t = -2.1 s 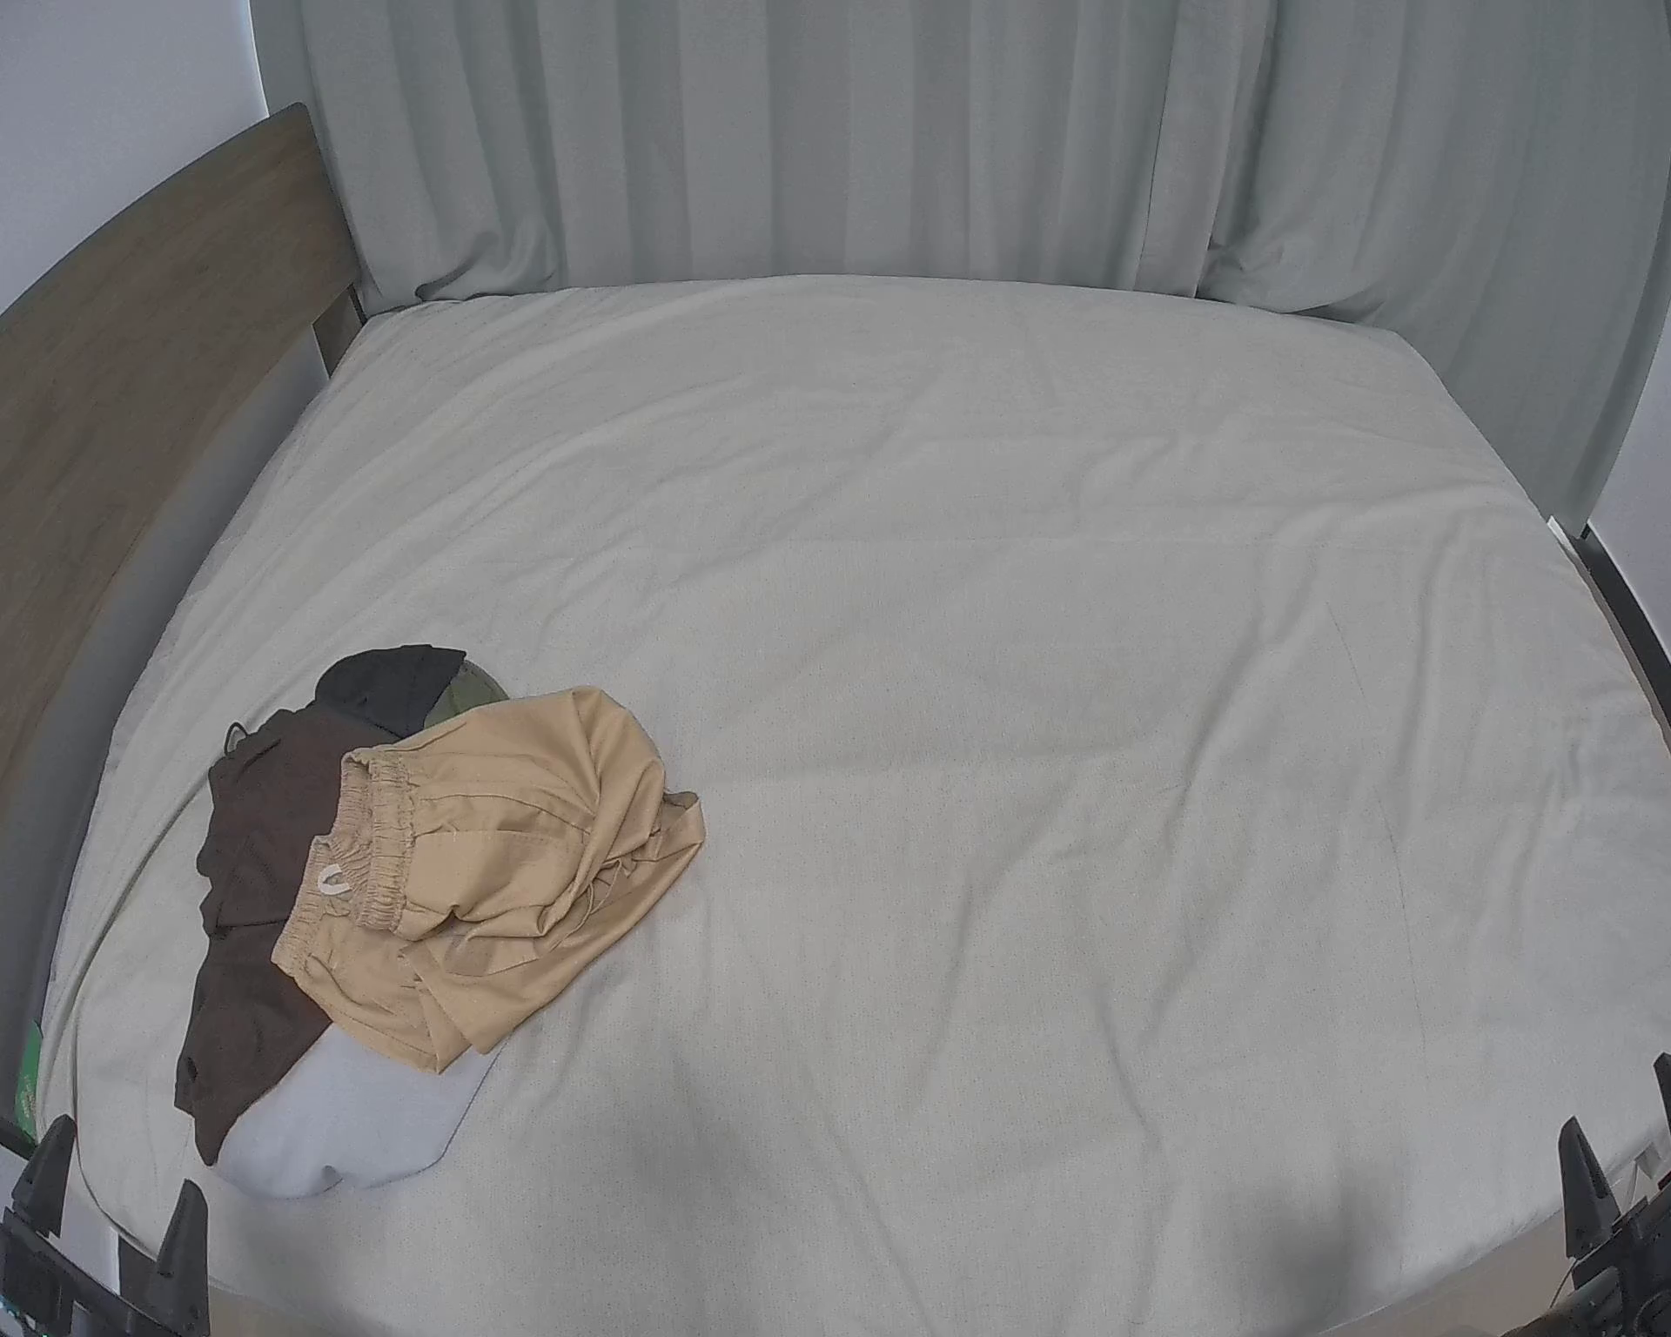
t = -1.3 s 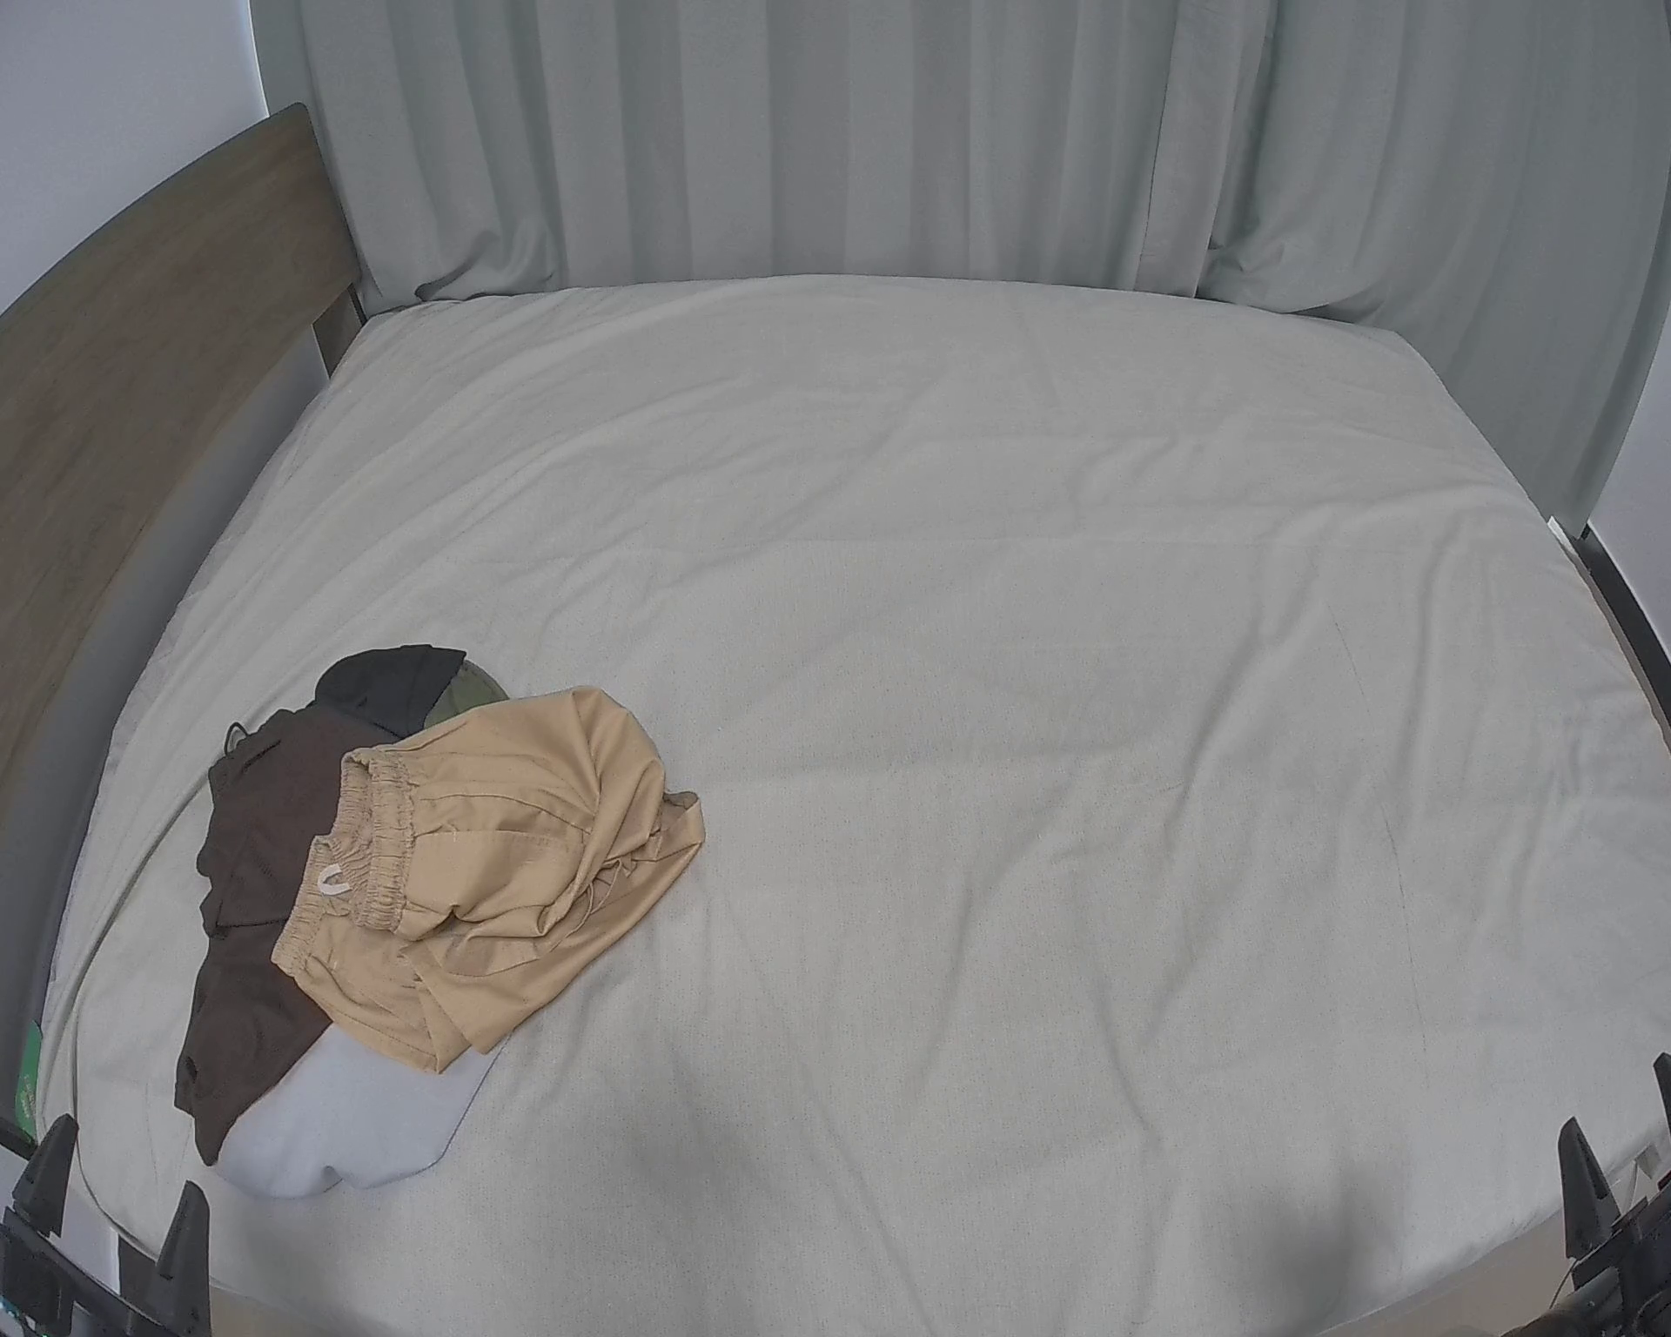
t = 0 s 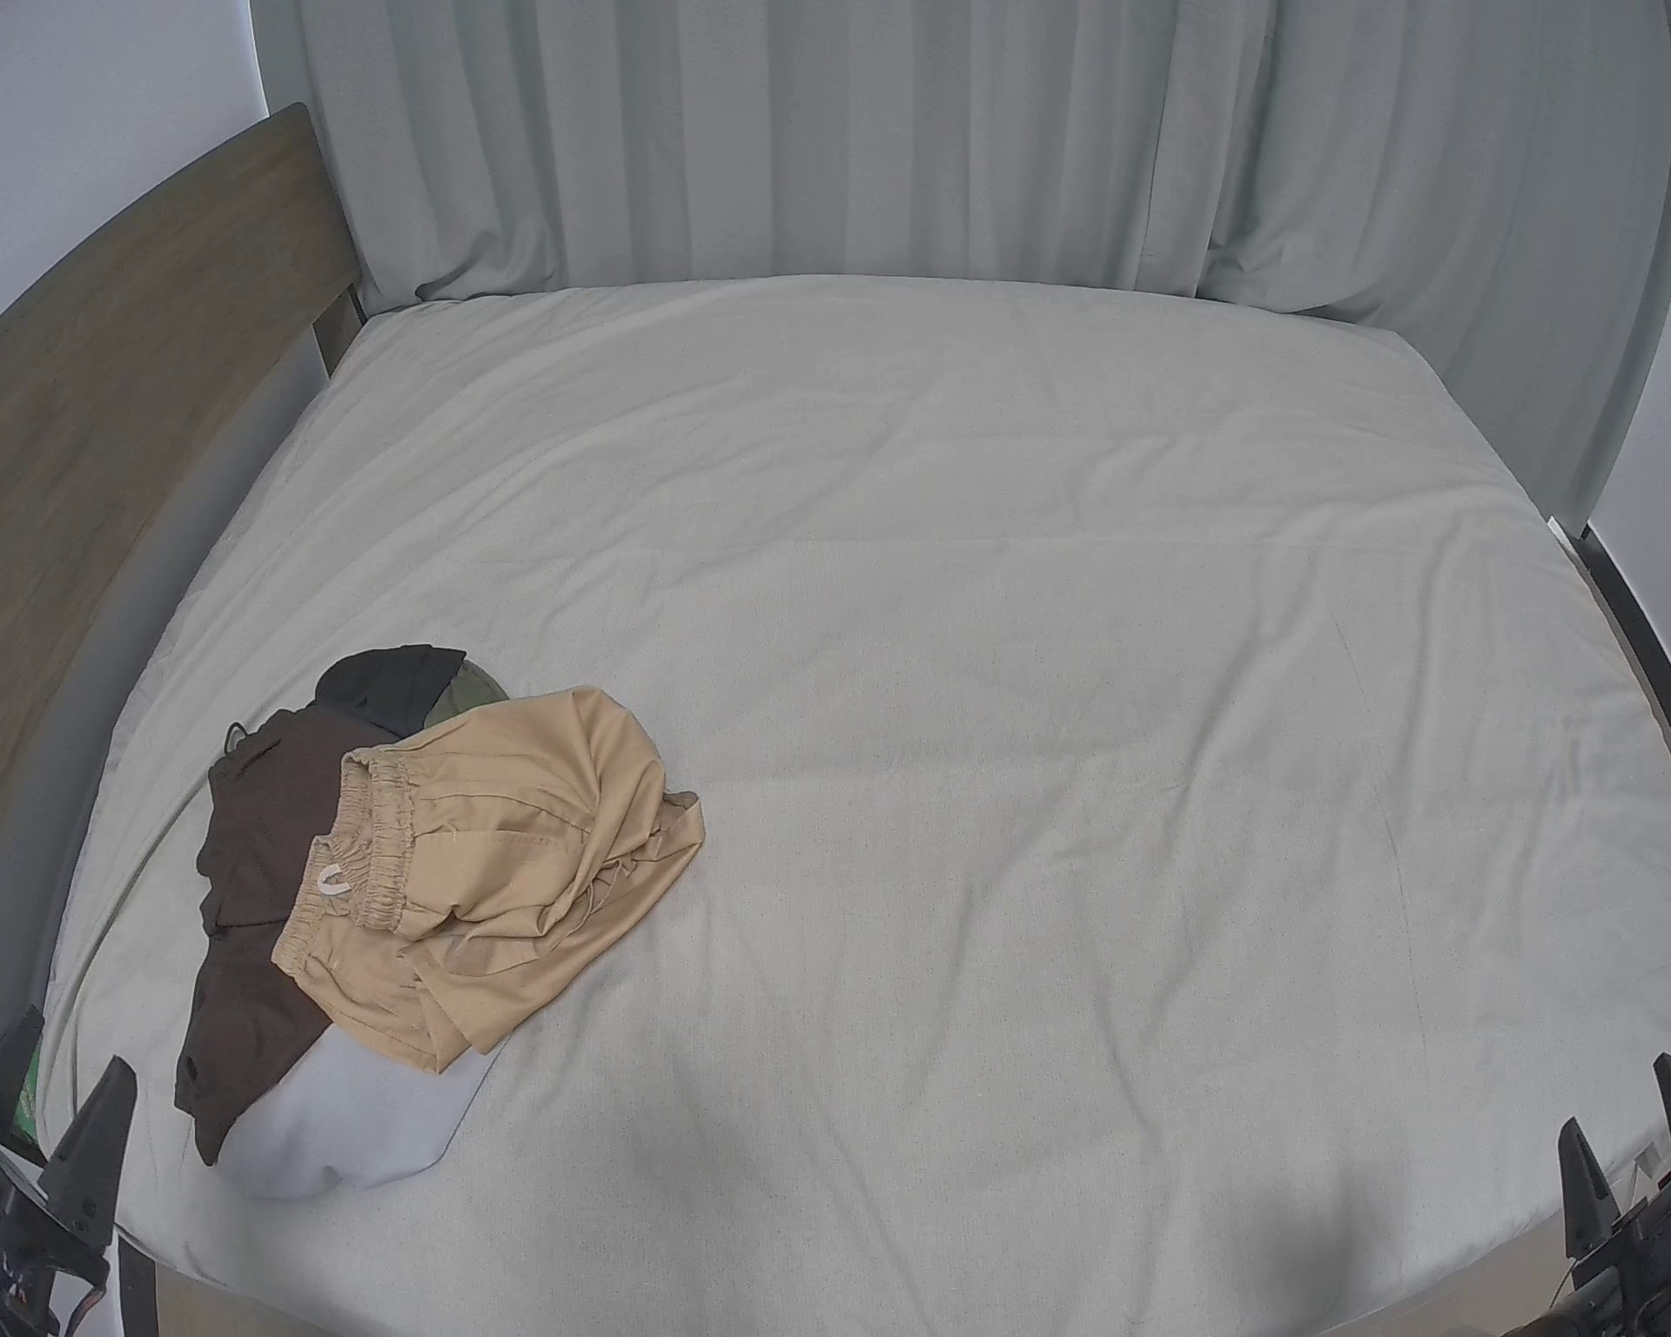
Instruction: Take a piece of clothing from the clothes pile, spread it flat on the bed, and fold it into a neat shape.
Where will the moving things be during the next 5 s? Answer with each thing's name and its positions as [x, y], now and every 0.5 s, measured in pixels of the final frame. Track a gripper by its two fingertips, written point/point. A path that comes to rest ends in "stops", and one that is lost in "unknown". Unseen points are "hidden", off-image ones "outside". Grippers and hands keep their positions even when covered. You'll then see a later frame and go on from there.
robot's left gripper: [41, 1013]/[125, 1066] [69, 974]/[134, 995] [126, 894]/[190, 905] [205, 852]/[267, 859] [235, 818]/[297, 806] [267, 796]/[332, 773] [293, 792]/[359, 766] [317, 796]/[382, 772] [344, 827]/[408, 801] [383, 834]/[448, 808] [407, 822]/[470, 791]

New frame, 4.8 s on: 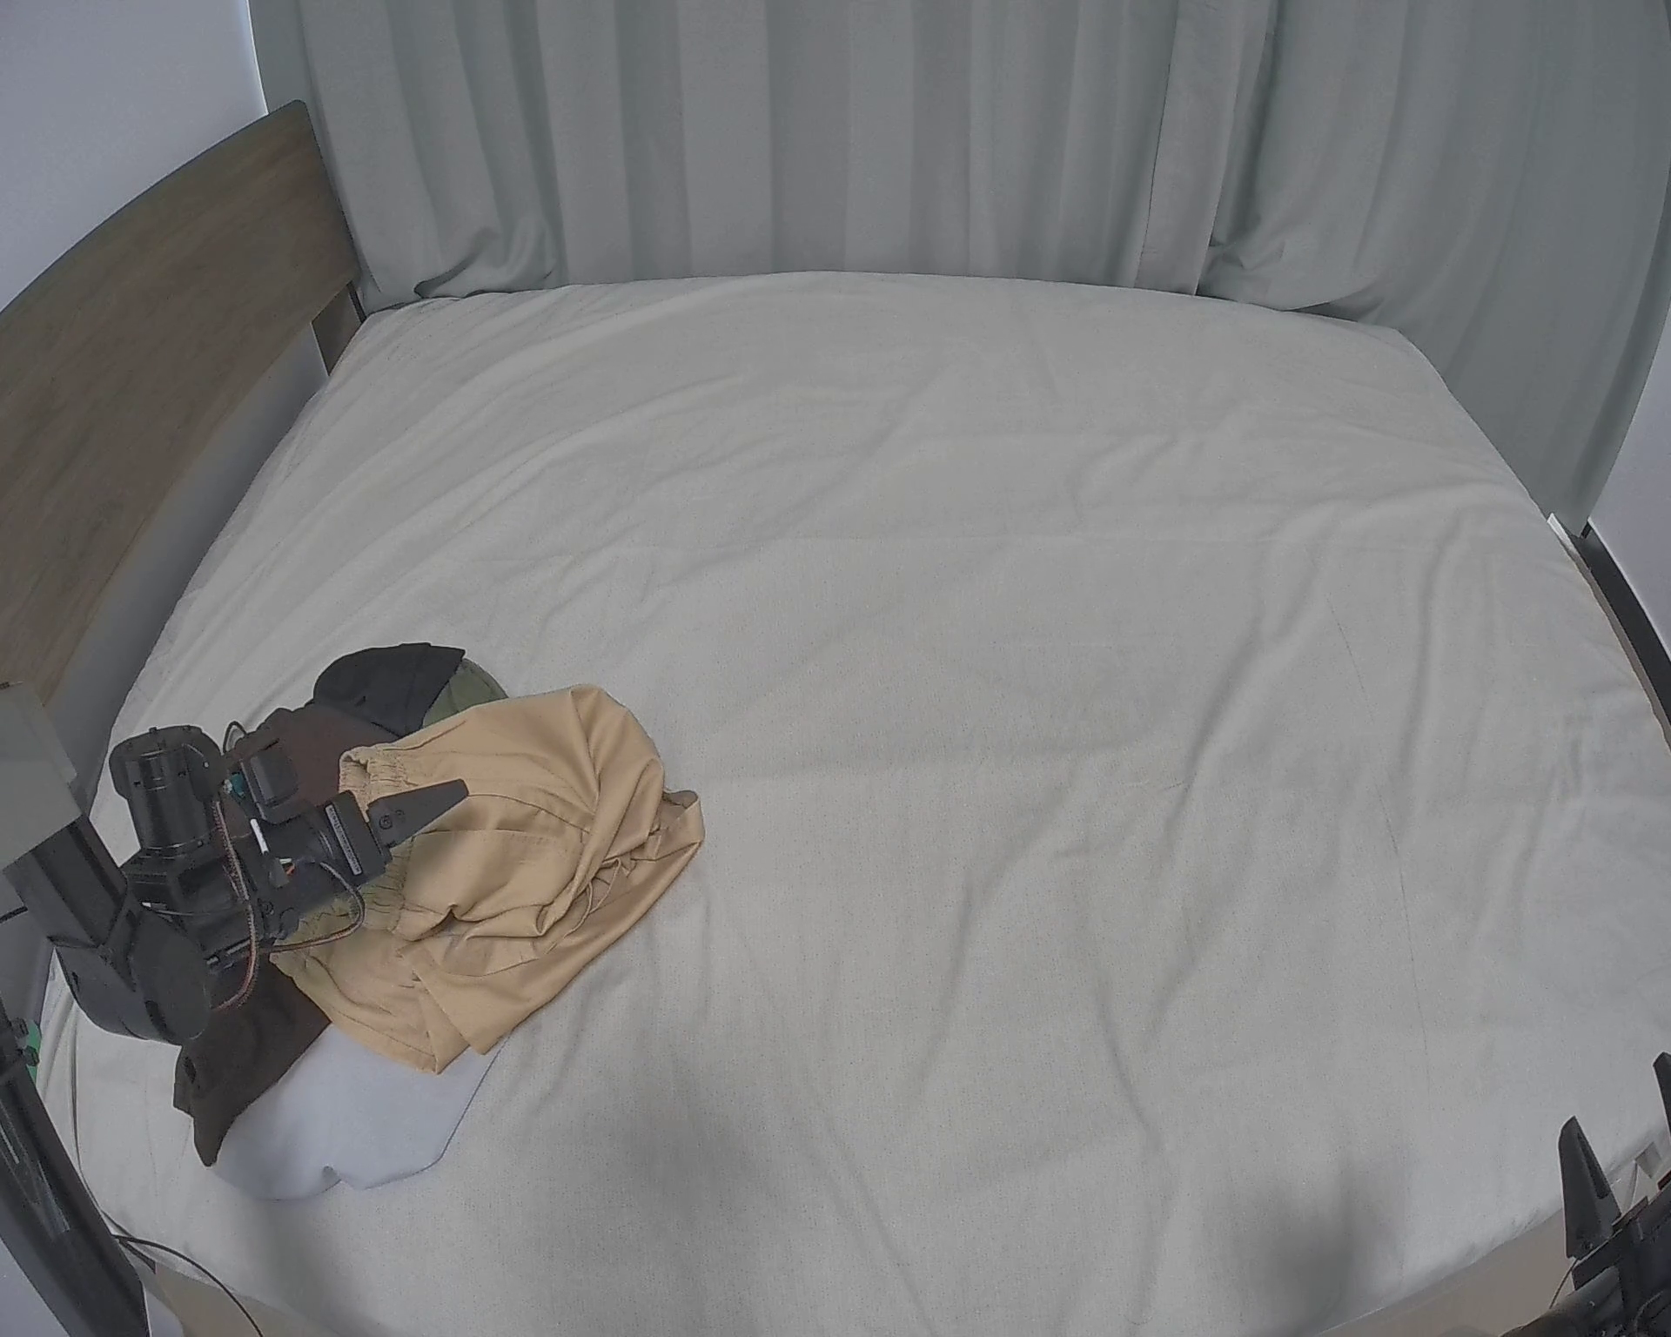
robot's left gripper: [401, 824]/[464, 793] [411, 830]/[474, 799] [443, 830]/[448, 828] [438, 827]/[441, 825] [425, 811]/[429, 810] [411, 771]/[413, 770] [393, 758]/[396, 756] [345, 693]/[345, 689] [320, 677]/[320, 670] [333, 580]/[333, 572] [310, 478]/[307, 466]

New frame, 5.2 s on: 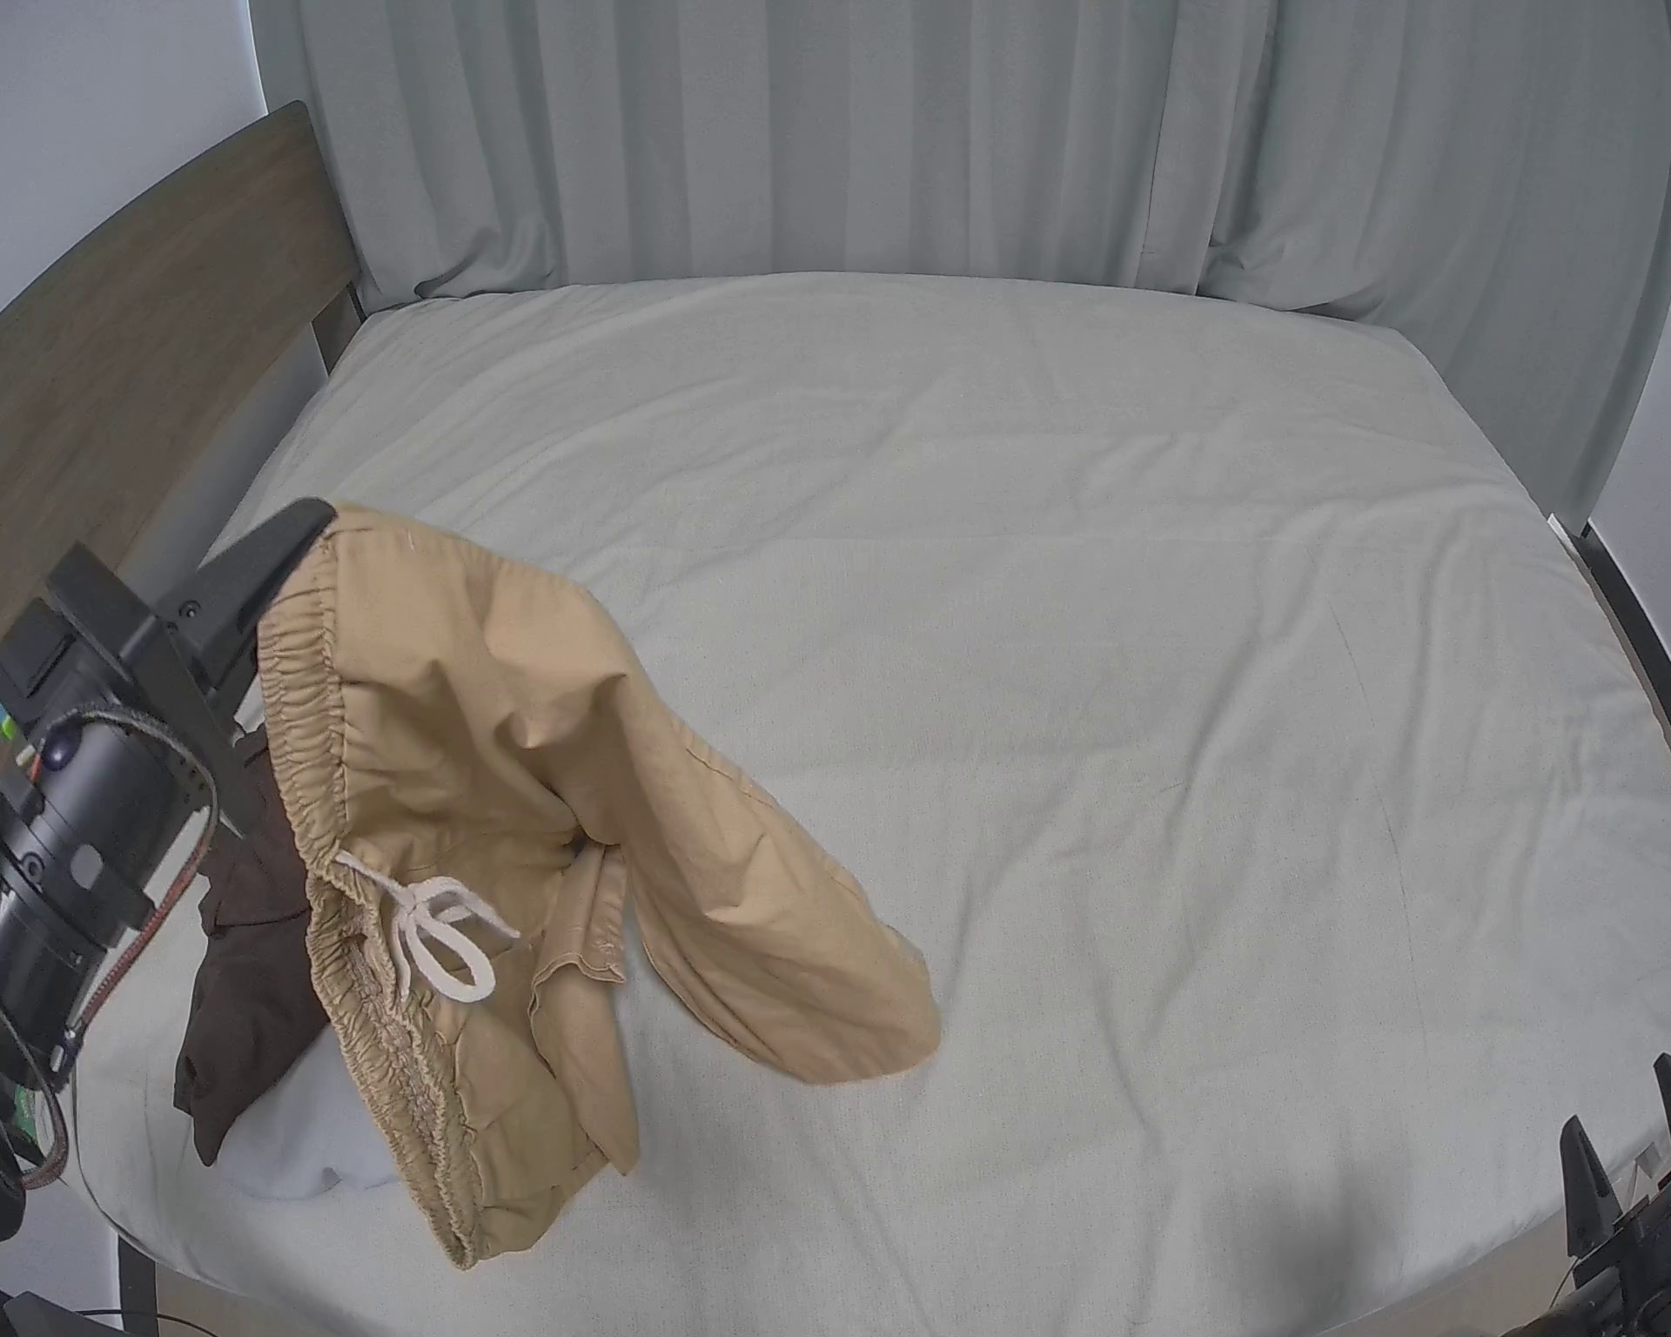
tan drawstring shorts: [546, 870] [588, 893] [845, 874] [1124, 857] [971, 927] [963, 956] [943, 964] [921, 965] [885, 974] [884, 983] [879, 986]
robot's left gripper: [324, 531]/[321, 520] [491, 643]/[492, 634] [1055, 580]/[1061, 569] [1220, 453]/[1225, 439] [899, 658]/[903, 650] [807, 762]/[812, 758] [720, 788]/[726, 787] [647, 799]/[652, 802] [583, 804]/[588, 809] [588, 847]/[593, 852] [561, 862]/[565, 866]

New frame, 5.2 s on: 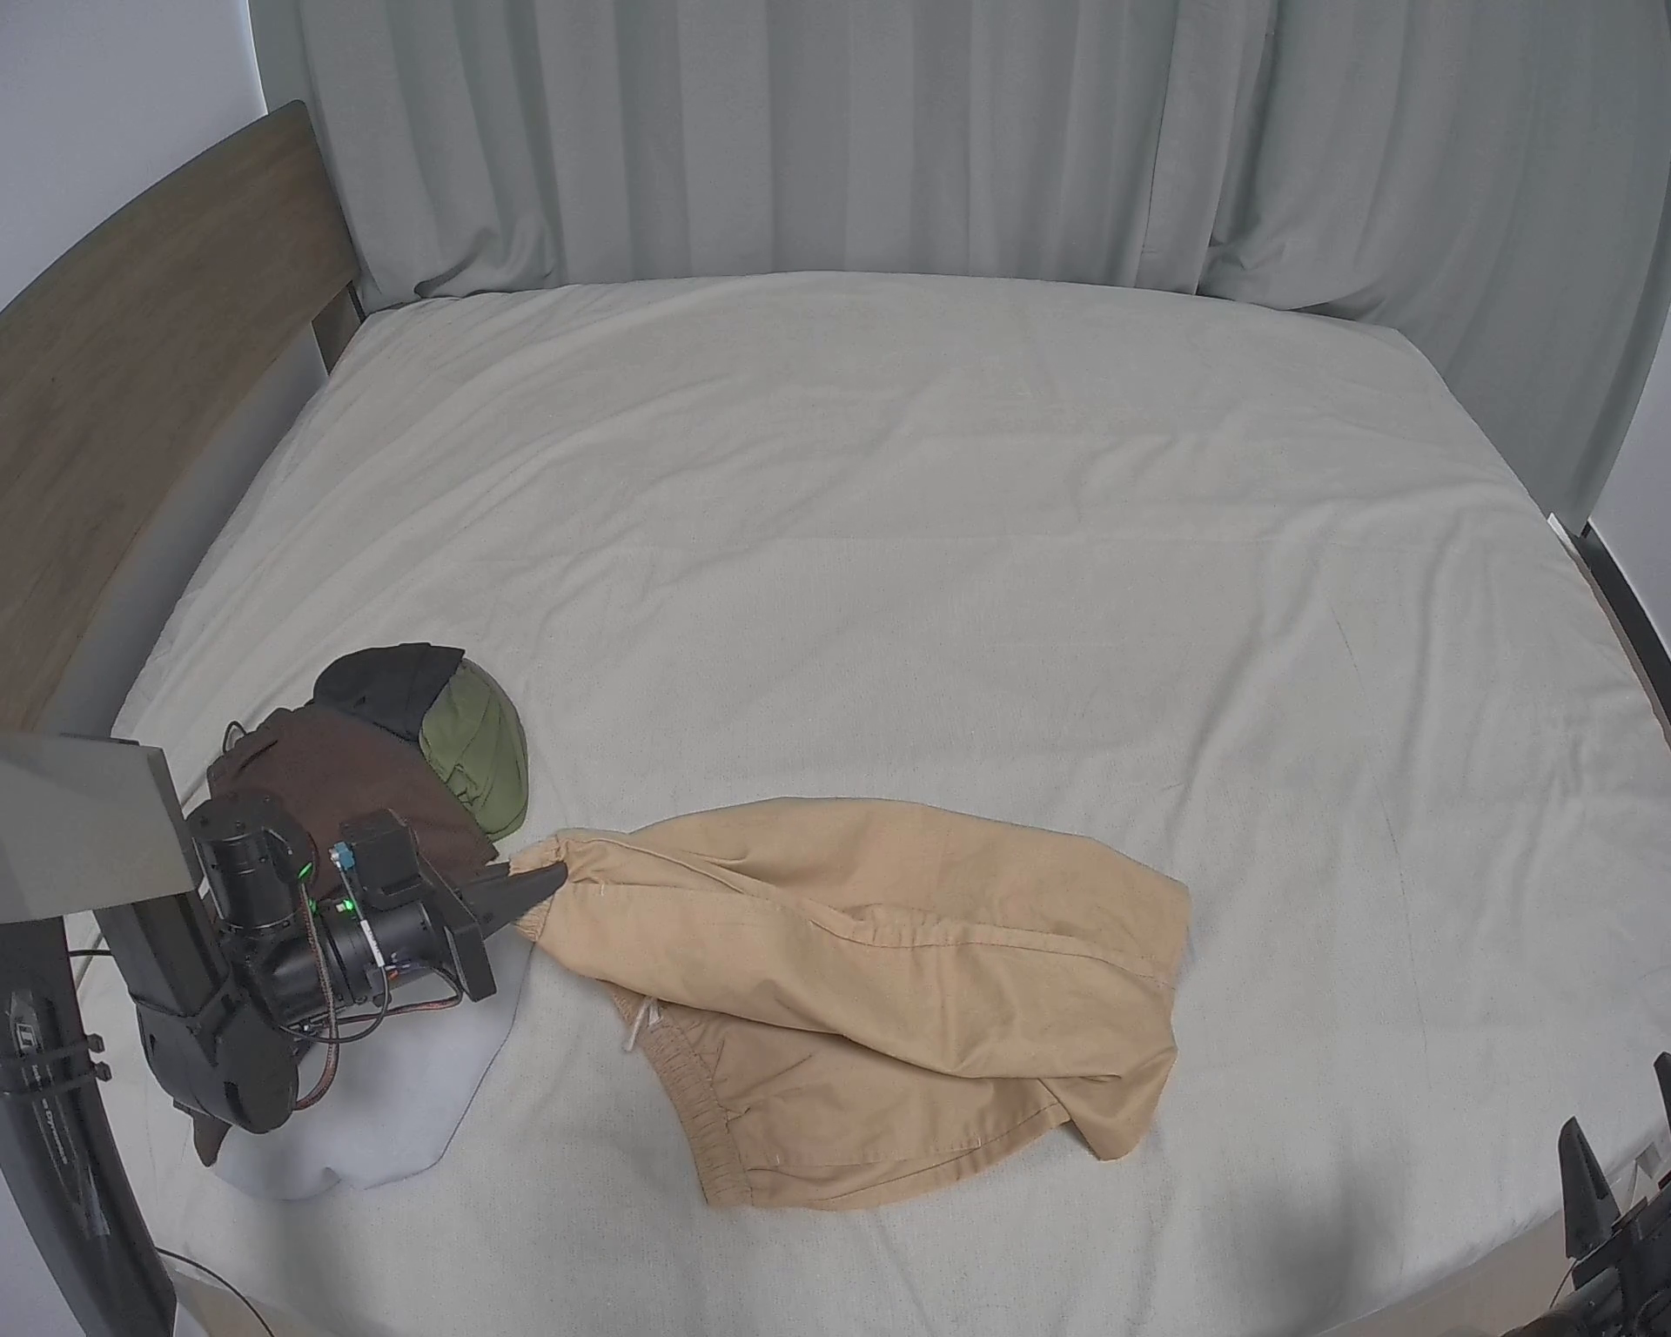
robot's right gripper: [1572, 1120]/[1661, 1057] [1572, 1120]/[1661, 1057] [1570, 1122]/[1661, 1056] [1568, 1124]/[1661, 1055] [1569, 1124]/[1661, 1055] outside outside [1568, 980]/[1639, 899] [1486, 1019]/[1551, 919] [1413, 1001]/[1481, 911] [1351, 941]/[1419, 897]

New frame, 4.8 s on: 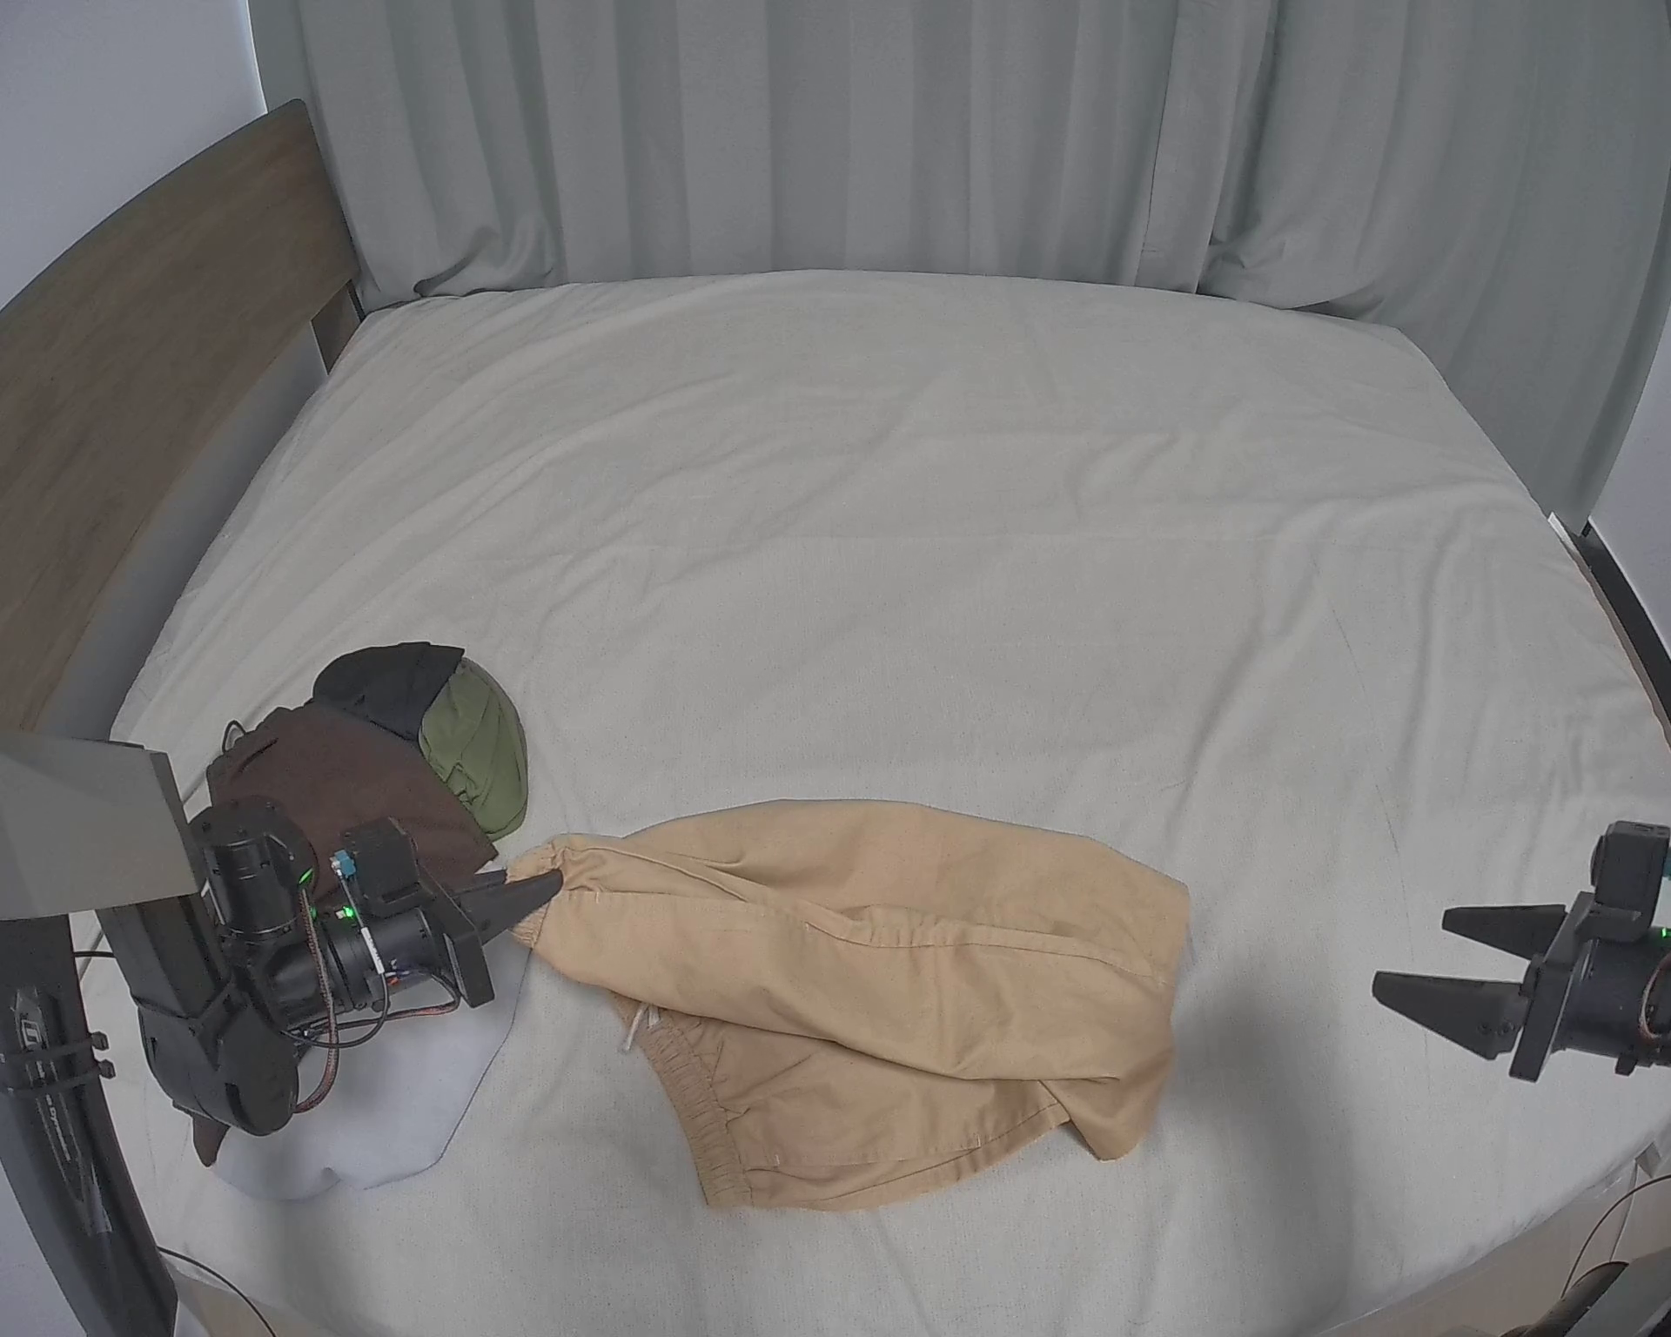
robot's right gripper: [1380, 977]/[1448, 913] [1299, 967]/[1368, 921] [1256, 935]/[1326, 911] [1219, 944]/[1286, 946] [1195, 931]/[1261, 942] [1166, 971]/[1234, 986] [1145, 955]/[1209, 974] [1121, 980]/[1187, 998] [1098, 968]/[1159, 990] [1110, 982]/[1158, 1000] [1163, 945]/[1196, 961]

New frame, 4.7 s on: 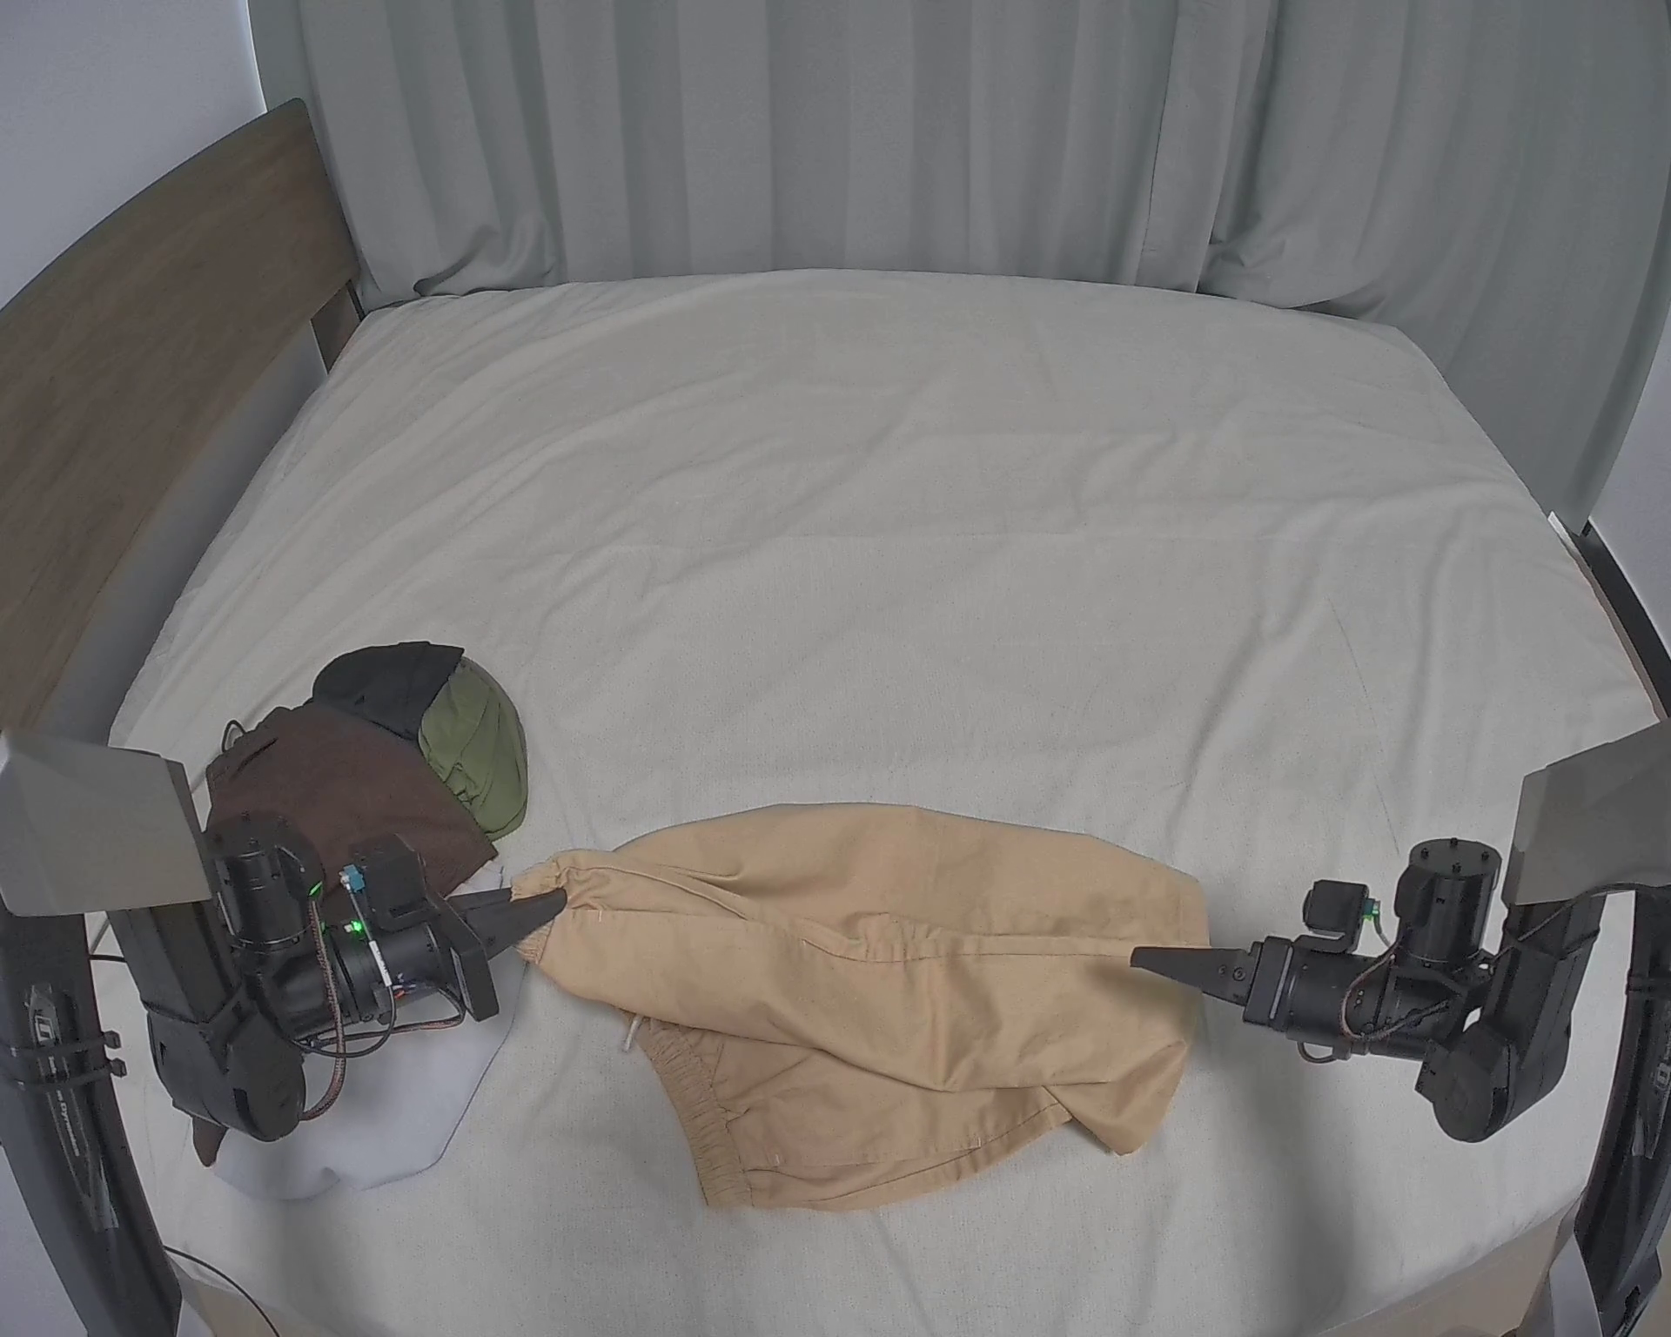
robot's right gripper: [1136, 953]/[1179, 971] [1167, 935]/[1199, 951] [1138, 937]/[1175, 953] [1161, 946]/[1163, 946] [1167, 953]/[1169, 954] [1126, 952]/[1159, 961] [1109, 952]/[1144, 960] [1105, 950]/[1148, 962] [1087, 963]/[1132, 974] [1107, 959]/[1117, 961] [1109, 928]/[1112, 928]

